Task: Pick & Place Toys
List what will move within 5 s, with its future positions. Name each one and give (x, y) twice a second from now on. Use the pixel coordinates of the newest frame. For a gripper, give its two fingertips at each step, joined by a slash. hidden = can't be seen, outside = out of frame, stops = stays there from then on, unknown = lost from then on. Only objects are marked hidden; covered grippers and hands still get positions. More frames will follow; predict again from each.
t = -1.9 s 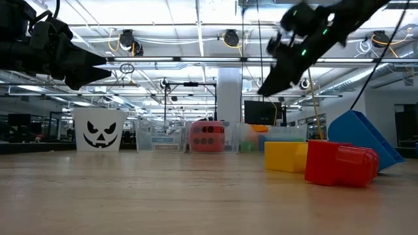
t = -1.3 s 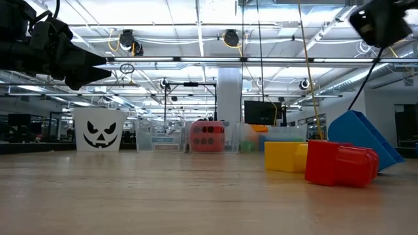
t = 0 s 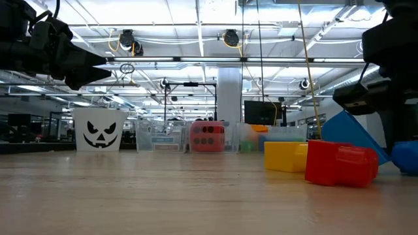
dark blue toy block: (409, 157) (323, 83) (290, 80) (286, 110) (283, 122) (283, 134) stops
robot's right gripper: (415, 113)/(393, 117) (324, 46)/(314, 54) (276, 67)/(278, 69) (286, 110)/(290, 110) (282, 120)/(287, 120) (271, 100)/(280, 102) (280, 76)/(275, 88) (321, 105)/(312, 115) (326, 115)/(319, 127) (333, 125)/(324, 138) (318, 123)/(315, 125)

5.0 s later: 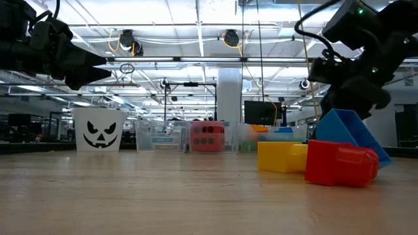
orange toy block: hidden hidden hidden hidden hidden (263, 97) (264, 108) (260, 124) (256, 134) stops
robot's right gripper: (318, 123)/(315, 125) (311, 119)/(316, 125) (330, 136)/(332, 137) (322, 135)/(325, 137) (322, 139)/(322, 140) (272, 96)/(274, 97) (273, 109)/(275, 109) (271, 123)/(273, 121) (260, 96)/(266, 96) (277, 102)/(275, 109) (290, 130)/(288, 133)

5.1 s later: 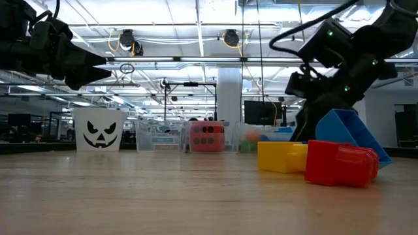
light blue toy block: (349, 142) (349, 142) (349, 142) (349, 142) (349, 142) (349, 142) (349, 142) (349, 142) (334, 111) (316, 73) (288, 57)
yellow toy block: (283, 157) (283, 157) (283, 157) (283, 157) (283, 157) (283, 157) (283, 157) (283, 157) (279, 157) (273, 157) (269, 157)
small green toy block: hidden hidden (268, 112) (277, 116) (278, 135) stops
robot's right gripper: (291, 136)/(289, 138) (288, 142)/(288, 143) (272, 106)/(273, 108) (284, 114)/(288, 114) (278, 116)/(286, 116) (265, 74)/(264, 88) (320, 45)/(296, 70) (348, 60)/(320, 76) (323, 103)/(312, 104) (314, 84)/(313, 84) (280, 38)/(280, 39)

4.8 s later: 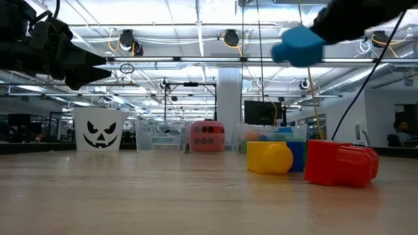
light blue toy block: (300, 47) (263, 77) (257, 113) (255, 121) stops
robot's right gripper: (290, 37)/(290, 37) (271, 72)/(271, 72) (268, 112)/(268, 112) (264, 111)/(271, 113) (257, 76)/(261, 86) (264, 75)/(255, 90) (292, 114)/(288, 118) (290, 105)/(289, 106) (318, 119)/(314, 123) (318, 122)/(317, 122) (311, 110)/(304, 110)

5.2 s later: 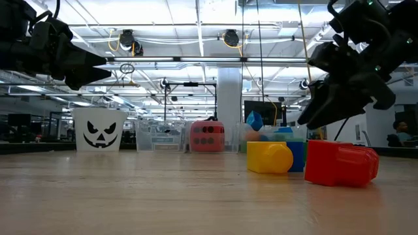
long green toy block: (310, 153) (310, 153) (310, 153) (310, 153) (309, 151) (299, 129) (264, 84) (277, 122) (280, 125) (283, 128) (286, 131)
robot's right gripper: (307, 109)/(300, 110) (313, 116)/(306, 116) (324, 137)/(319, 136) (327, 135)/(321, 136) (323, 132)/(318, 133) (305, 107)/(302, 108) (269, 81)/(271, 82) (283, 121)/(286, 121) (277, 107)/(284, 108) (255, 80)/(257, 88) (271, 122)/(263, 125)

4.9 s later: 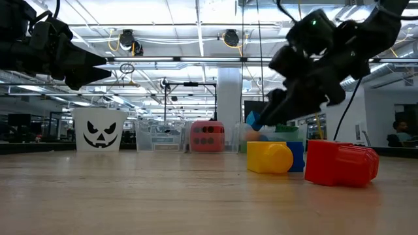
dark green toy block: hidden hidden hidden hidden hidden (274, 112) (274, 125) (274, 133) stops
robot's right gripper: (266, 107)/(258, 112) (284, 133)/(277, 135) (281, 126)/(275, 128) (281, 137)/(277, 138) (261, 79)/(261, 80) (274, 106)/(276, 106) (273, 121)/(276, 121) (268, 114)/(275, 115) (252, 73)/(254, 83) (310, 51)/(284, 72) (344, 78)/(305, 95)

